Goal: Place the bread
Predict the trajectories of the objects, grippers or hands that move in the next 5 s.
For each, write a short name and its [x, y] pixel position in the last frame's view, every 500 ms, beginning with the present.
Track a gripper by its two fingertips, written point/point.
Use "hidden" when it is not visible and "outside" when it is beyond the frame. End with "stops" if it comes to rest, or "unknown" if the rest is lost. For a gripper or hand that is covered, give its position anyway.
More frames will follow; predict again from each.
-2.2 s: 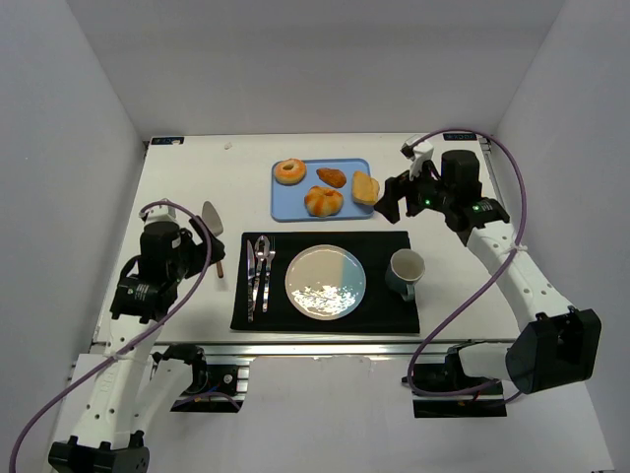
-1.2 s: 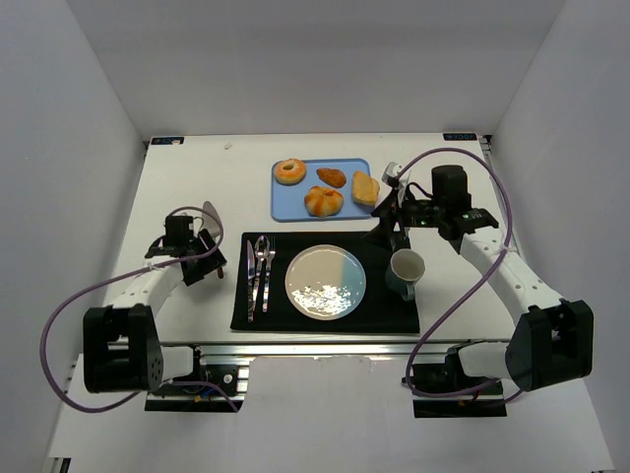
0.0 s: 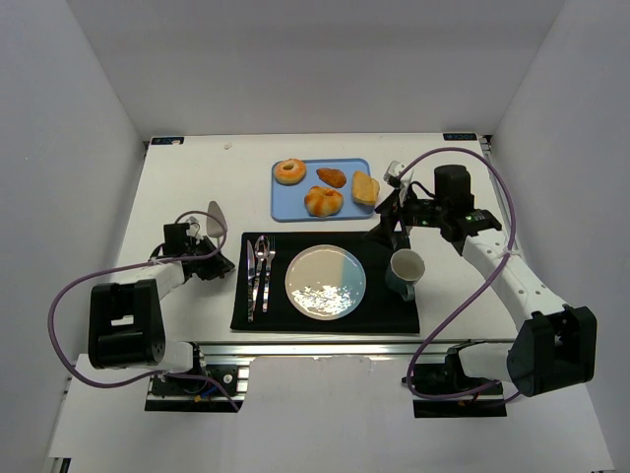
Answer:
metal cake server with wooden handle: [217, 232] [216, 192] [275, 191] [291, 192] [300, 192] [294, 192] [281, 191] [282, 193] [286, 200] [294, 219] [303, 244]
bagel: [289, 171] [289, 171] [289, 171] [289, 171] [289, 171] [289, 171] [287, 170] [290, 172] [298, 179] [308, 197] [319, 220]
robot's left gripper: [230, 267]/[233, 265] [227, 232]/[229, 230] [278, 230]/[280, 229] [292, 219]/[294, 217] [296, 219]/[298, 217] [293, 218]/[295, 216] [282, 217]/[284, 215] [279, 220]/[281, 218] [279, 228]/[281, 227] [277, 220]/[280, 220] [284, 276]/[287, 276]
robot's right gripper: [363, 235]/[375, 211] [367, 232]/[379, 207] [383, 201]/[388, 196] [383, 205]/[389, 199] [384, 205]/[390, 199] [384, 204]/[390, 198] [384, 204]/[390, 198] [384, 207]/[390, 201] stops

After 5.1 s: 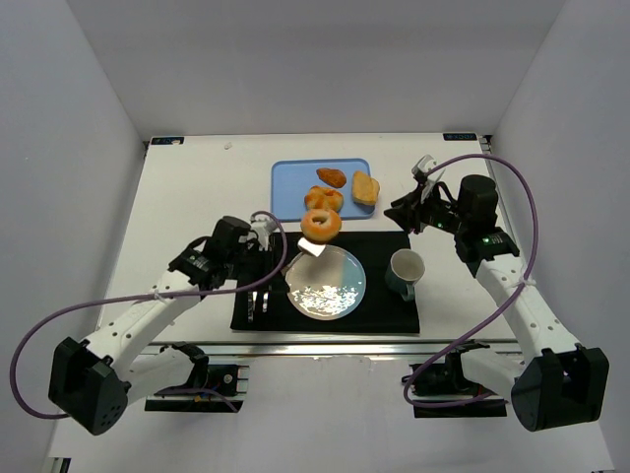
metal cake server with wooden handle: [304, 248] [305, 288] [285, 263] [277, 229] [289, 201] [299, 204] [296, 206] [298, 207] [301, 208] [311, 212] [317, 215]
bagel: [321, 225] [321, 271] [315, 270] stops
round segmented bread roll: [323, 201] [323, 201] [323, 201] [323, 201] [324, 201] [329, 203] [330, 203] [333, 203] [337, 202] stops
robot's left gripper: [286, 288]/[289, 288] [282, 325]/[286, 325] [266, 317]/[270, 317] [268, 263]/[272, 262] [279, 234]/[282, 235] [283, 231]/[287, 232] [276, 236]/[279, 237] [279, 235]/[282, 237] [282, 238]/[284, 240] [291, 241]/[294, 242] [299, 243]/[301, 243]

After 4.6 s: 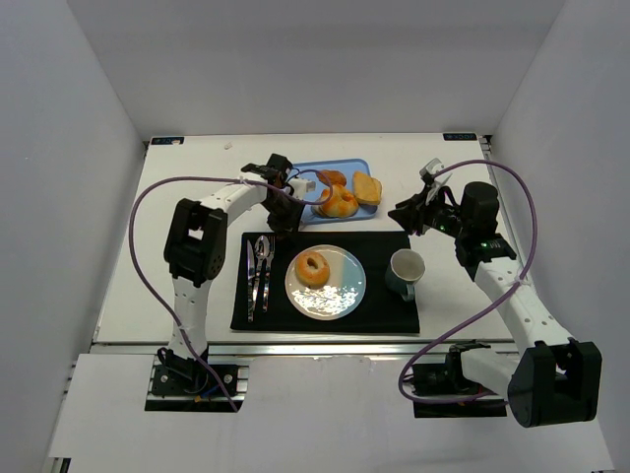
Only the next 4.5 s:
metal cake server with wooden handle: [315, 214] [318, 215] [316, 211] [314, 215] [316, 231] [313, 266] [313, 287] [300, 264] [242, 236] [217, 229]
round segmented bread roll: [339, 202] [342, 204] [337, 199] [335, 202] [340, 218] [342, 258] [338, 277] stops
robot's left gripper: [294, 242]/[296, 242] [301, 243]/[303, 244] [299, 240]/[301, 240] [296, 238]/[299, 238] [290, 248]/[292, 249] [289, 297]/[292, 298] [284, 308]/[287, 310] [273, 292]/[276, 294] [241, 263]/[245, 263] [215, 263]/[218, 262]

